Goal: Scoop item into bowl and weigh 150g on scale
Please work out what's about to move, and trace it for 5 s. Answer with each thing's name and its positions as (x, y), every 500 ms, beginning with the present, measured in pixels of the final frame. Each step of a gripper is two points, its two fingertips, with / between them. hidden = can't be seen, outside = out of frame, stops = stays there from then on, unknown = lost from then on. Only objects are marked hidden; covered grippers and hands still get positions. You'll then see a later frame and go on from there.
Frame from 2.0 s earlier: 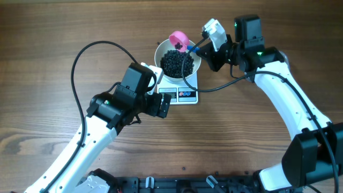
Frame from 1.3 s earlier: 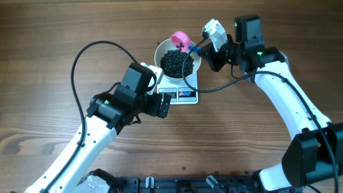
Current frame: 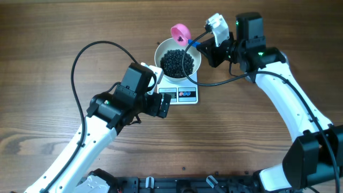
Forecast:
pink scoop with blue handle: (186, 38) (202, 24) (252, 16) (279, 37) (285, 55) (276, 59) (277, 67) (274, 72) stops
robot's right gripper: (199, 46)/(200, 45) (214, 34)/(215, 34) (261, 24)/(262, 24) (286, 55)/(287, 56) (295, 60)/(296, 61) (281, 64)/(282, 65) (279, 68)/(283, 73) (275, 78)/(295, 96) (287, 86)/(311, 105) (287, 91)/(317, 106) (285, 99)/(316, 114)

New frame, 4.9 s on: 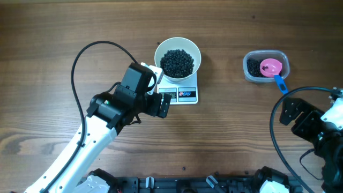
robot's left gripper: (143, 92)/(169, 101) (143, 92)/(169, 101) (143, 92)/(169, 101) (143, 92)/(169, 101) (143, 92)/(169, 101) (143, 92)/(169, 101) (143, 92)/(169, 101) (143, 92)/(169, 101) (143, 92)/(169, 101) (143, 92)/(169, 101) (140, 100)/(166, 109)
robot's right gripper: (285, 100)/(315, 115) (285, 88)/(319, 96) (271, 90)/(307, 89) (253, 96)/(284, 92) (244, 98)/(274, 92) (243, 100)/(271, 96) stops

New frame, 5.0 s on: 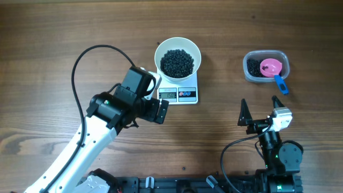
robot's left gripper: (140, 100)/(166, 109) (135, 103)/(162, 113) (121, 96)/(151, 107) (86, 89)/(118, 89) (81, 96)/(112, 95) (85, 96)/(115, 97) (95, 97)/(124, 102) (94, 99)/(123, 103) (89, 98)/(119, 100) (85, 98)/(114, 98) (82, 96)/(112, 96)

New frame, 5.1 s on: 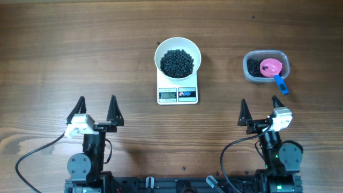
robot's left gripper: (84, 97)/(113, 96) (86, 103)/(112, 99) (88, 104)/(116, 101) stops

